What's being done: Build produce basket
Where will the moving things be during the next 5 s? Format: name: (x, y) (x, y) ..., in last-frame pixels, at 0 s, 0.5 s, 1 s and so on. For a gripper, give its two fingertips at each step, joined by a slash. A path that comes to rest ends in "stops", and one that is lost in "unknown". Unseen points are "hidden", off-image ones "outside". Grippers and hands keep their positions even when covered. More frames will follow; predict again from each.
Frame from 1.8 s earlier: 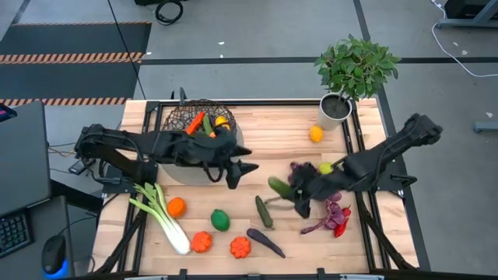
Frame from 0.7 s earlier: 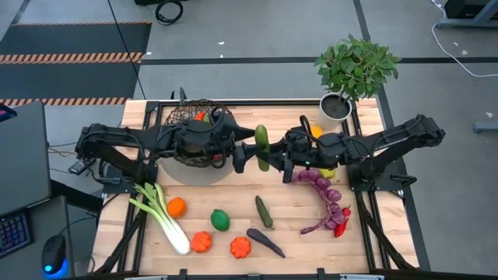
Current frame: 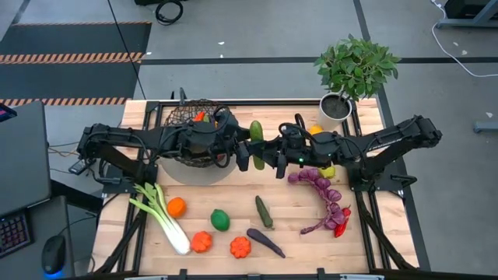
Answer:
light green cucumber: (257, 145) (234, 142) (211, 139) (201, 131) stops
robot's left gripper: (260, 132)/(266, 141) (258, 135)/(263, 142) (223, 136)/(228, 142) (200, 117)/(204, 124) (190, 129)/(199, 138) (213, 148)/(223, 157) (249, 180)/(261, 185) (253, 203)/(265, 203) (256, 196)/(267, 195) (263, 198)/(269, 206) (260, 206)/(252, 215)
robot's right gripper: (252, 151)/(254, 146) (252, 157)/(254, 151) (258, 169)/(263, 163) (257, 170)/(263, 164) (258, 169)/(264, 165) (273, 185)/(279, 177) (309, 178)/(313, 169) (315, 187)/(319, 179) (313, 188)/(316, 179) (319, 191)/(323, 182) (313, 197)/(319, 193)

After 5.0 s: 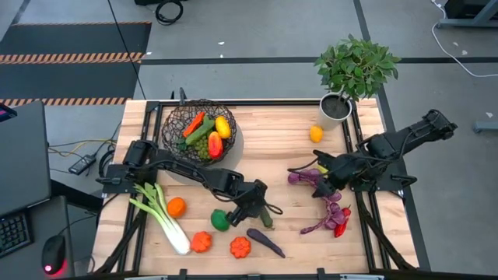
dark green cucumber: (264, 212) (264, 212) (263, 213) (255, 200) (232, 166) (204, 144) (192, 144) (189, 147) hidden (189, 147) (189, 147)
robot's left gripper: (260, 206)/(252, 215) (264, 202)/(254, 212) (262, 203)/(253, 212) (250, 201)/(249, 203) (229, 165)/(229, 167) (202, 142)/(204, 143) (193, 139)/(201, 147) (209, 161)/(216, 171) (231, 174)/(235, 183) (235, 189)/(237, 198) (237, 191)/(239, 200)
robot's right gripper: (313, 197)/(319, 193) (314, 209)/(321, 207) (312, 207)/(319, 205) (311, 206)/(318, 203) (305, 196)/(311, 193) (299, 188)/(304, 184) (299, 190)/(304, 185) (302, 191)/(307, 185) (305, 216)/(312, 211) (316, 234)/(326, 232) (291, 237)/(297, 231)

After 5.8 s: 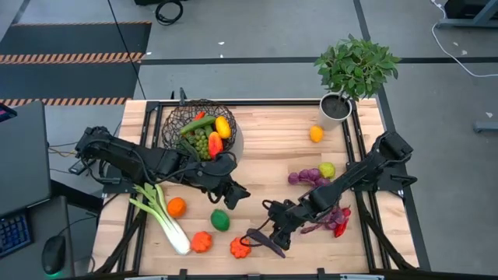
purple eggplant: (265, 242) (265, 242) (265, 241) (267, 239) (269, 232) (271, 218) (272, 195) (270, 174) (265, 159) (260, 144) (261, 143)
robot's left gripper: (246, 192)/(249, 196) (245, 198)/(249, 202) (244, 197)/(248, 201) (243, 194)/(247, 198) (244, 193)/(248, 197) (243, 192)/(246, 198) (249, 166)/(252, 173) (251, 156)/(256, 170) (249, 139)/(260, 153) (254, 140)/(264, 152) (257, 136)/(265, 144)
robot's right gripper: (270, 238)/(273, 229) (267, 244)/(270, 235) (264, 244)/(267, 230) (263, 245)/(262, 229) (267, 238)/(266, 225) (270, 222)/(270, 217) (272, 204)/(273, 199) (269, 175)/(271, 170) (263, 166)/(264, 160) (258, 149)/(260, 144) (258, 148)/(260, 143)

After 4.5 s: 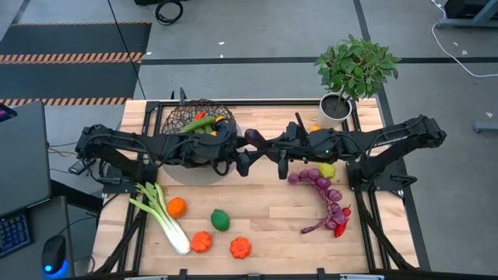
purple eggplant: (260, 144) (261, 143) (259, 141) (241, 137) (218, 134) (205, 133) (206, 135) stops
robot's left gripper: (254, 140)/(264, 152) (257, 136)/(265, 144) (257, 129)/(261, 132) (237, 121)/(244, 125) (190, 127)/(197, 132) (183, 127)/(198, 136) (199, 155)/(212, 165) (184, 182)/(197, 194) (176, 203)/(186, 214) (172, 202)/(182, 213) (170, 203)/(182, 216)
robot's right gripper: (258, 149)/(260, 144) (258, 148)/(260, 143) (258, 147)/(261, 142) (261, 153)/(267, 143) (261, 153)/(268, 143) (261, 150)/(267, 141) (268, 167)/(273, 157) (273, 172)/(278, 162) (274, 177)/(280, 168) stops

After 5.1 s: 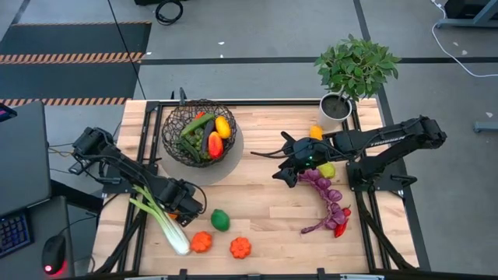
orange: (176, 208) (177, 208) (178, 201) (195, 156) (188, 145) (189, 152) (189, 152) (189, 152) (189, 152) hidden hidden
robot's left gripper: (170, 202)/(181, 216) (173, 200)/(182, 212) (177, 196)/(186, 206) (188, 153)/(199, 163) (181, 135)/(195, 147) (192, 149)/(206, 162) (224, 161)/(235, 174) (239, 152)/(248, 163) (240, 156)/(247, 169) (238, 168)/(243, 183) (238, 166)/(244, 180)
robot's right gripper: (273, 177)/(279, 168) (273, 177)/(278, 168) (273, 176)/(278, 168) (273, 176)/(278, 168) (272, 176)/(278, 167) (273, 179)/(279, 170) (292, 180)/(301, 171) (325, 204)/(337, 196) (336, 211)/(350, 207) (336, 216)/(351, 213) (325, 215)/(339, 213)

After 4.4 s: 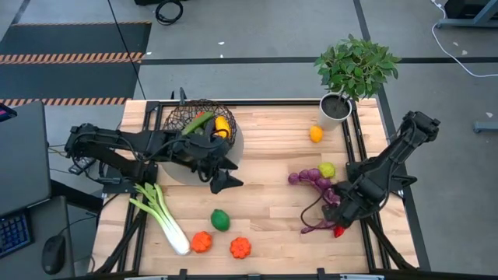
string of purple onions: (322, 198) (319, 196) (316, 194) (314, 194) (309, 194) (302, 192) (278, 167) (255, 132) (232, 126) (220, 125) (218, 127)
robot's left gripper: (238, 168)/(243, 183) (238, 166)/(244, 181) (237, 166)/(245, 178) (238, 160)/(246, 172) (237, 161)/(246, 172) (237, 158)/(246, 169) (235, 146)/(244, 156) (225, 119)/(233, 128) (219, 111)/(227, 122) (220, 107)/(229, 118) (221, 109)/(230, 119)
robot's right gripper: (338, 219)/(353, 216) (325, 217)/(339, 215) (323, 209)/(336, 206) (320, 200)/(332, 197) (314, 200)/(325, 197) (306, 198)/(312, 196) (282, 173)/(287, 169) (261, 141)/(265, 139) (232, 128)/(237, 125) (222, 125)/(226, 122) (221, 123)/(229, 119)

